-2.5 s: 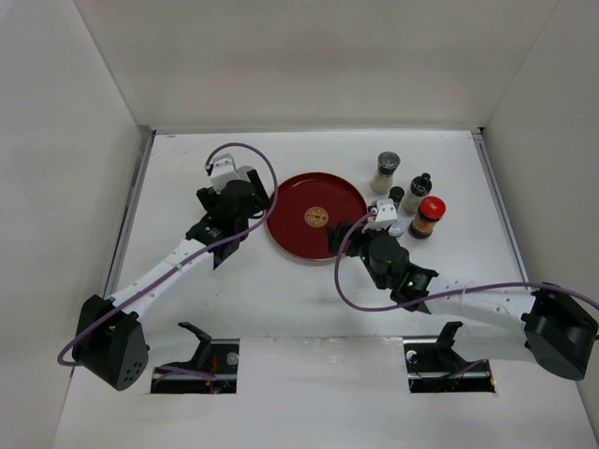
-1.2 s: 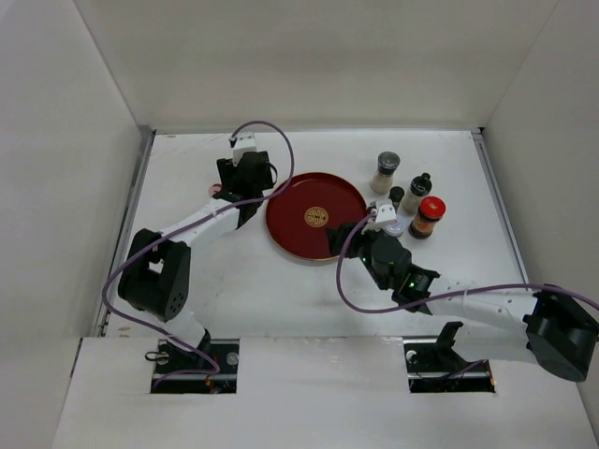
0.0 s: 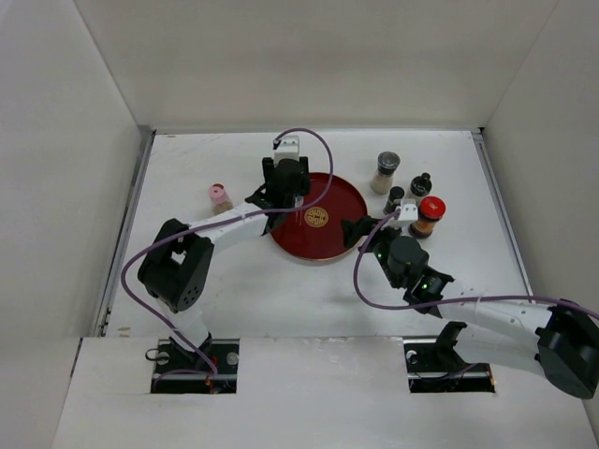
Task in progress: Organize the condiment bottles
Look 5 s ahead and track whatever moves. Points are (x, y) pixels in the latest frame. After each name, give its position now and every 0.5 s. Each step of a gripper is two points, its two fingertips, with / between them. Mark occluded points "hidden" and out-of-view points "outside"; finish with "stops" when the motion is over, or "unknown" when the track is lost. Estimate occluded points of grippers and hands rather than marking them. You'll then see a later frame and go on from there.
small pink-capped bottle: (220, 198) (220, 198) hidden hidden hidden hidden (287, 220) stops
robot's left gripper: (280, 175)/(299, 175) (265, 166)/(298, 164) (202, 191)/(232, 178) (209, 198)/(223, 192) (260, 197)/(277, 195) (277, 216)/(297, 216) (265, 209)/(298, 208) (251, 209)/(283, 204) (244, 210)/(274, 203) stops
robot's right gripper: (342, 219)/(367, 218) (341, 220)/(366, 219) (339, 221)/(366, 220) (337, 223)/(364, 222) (337, 224)/(364, 222) (360, 215)/(387, 217) (387, 223)/(418, 232) (382, 222)/(404, 228) (338, 214)/(362, 213) (299, 226)/(328, 221) (368, 144)/(399, 151)

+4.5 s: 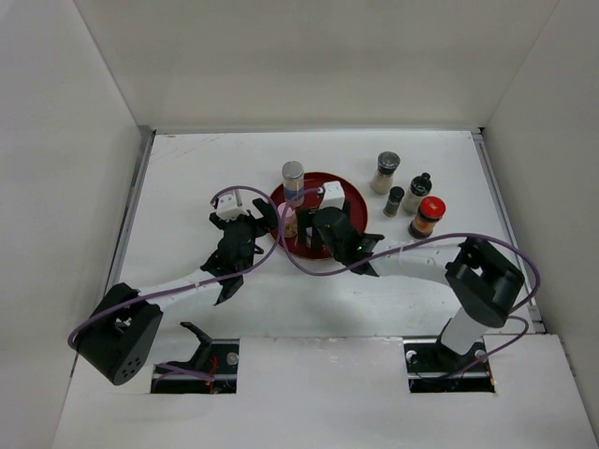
glass grinder with grey top: (385, 172) (385, 172) (385, 171) (385, 170) (333, 167) (325, 180) (325, 181) (325, 181) hidden hidden hidden
small black-capped spice jar: (394, 201) (394, 201) (394, 201) (394, 201) (394, 201) hidden hidden (394, 201) (368, 202) (337, 204) (317, 206)
robot's right gripper: (299, 225)/(328, 219) (372, 143)/(403, 149) (373, 157)/(402, 160) (379, 157)/(400, 159) (326, 155)/(348, 153) (312, 172)/(340, 168) (385, 162)/(405, 167) (390, 180)/(412, 186) (389, 188)/(403, 192) (326, 184)/(341, 183) (310, 197)/(325, 194)

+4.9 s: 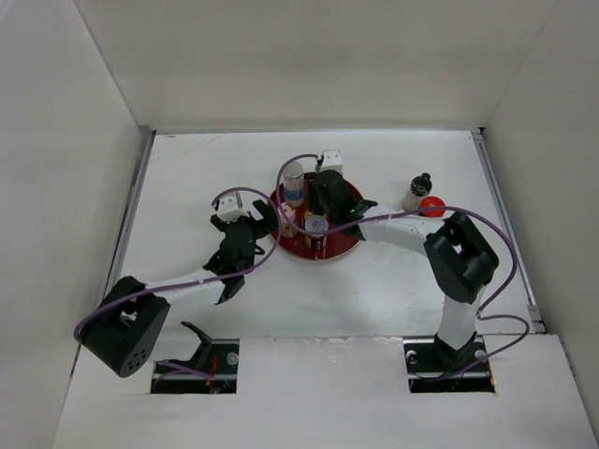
white bottle with black spout cap: (416, 193) (416, 193) (416, 193) (416, 193) (416, 184) (354, 189) (347, 190) stops
sauce jar with red lid: (427, 217) (427, 217) (427, 217) (427, 217) (427, 217) (427, 217) hidden hidden hidden (364, 213) (349, 214)
robot's left gripper: (242, 213)/(271, 204) (242, 213)/(271, 204) (242, 213)/(271, 205) (242, 213)/(271, 204) (242, 213)/(271, 204) (242, 212)/(271, 204) (242, 213)/(270, 204) (242, 213)/(270, 204) (243, 213)/(271, 204) (241, 213)/(271, 204) (227, 212)/(257, 200)
robot's right gripper: (312, 195)/(326, 193) (306, 189)/(334, 185) (405, 162)/(433, 171) (411, 177)/(437, 184) (411, 175)/(431, 181) (343, 180)/(363, 179) (338, 179)/(367, 177) (418, 188)/(450, 200) (419, 206)/(442, 215) (369, 201)/(394, 203) (337, 210)/(360, 207)

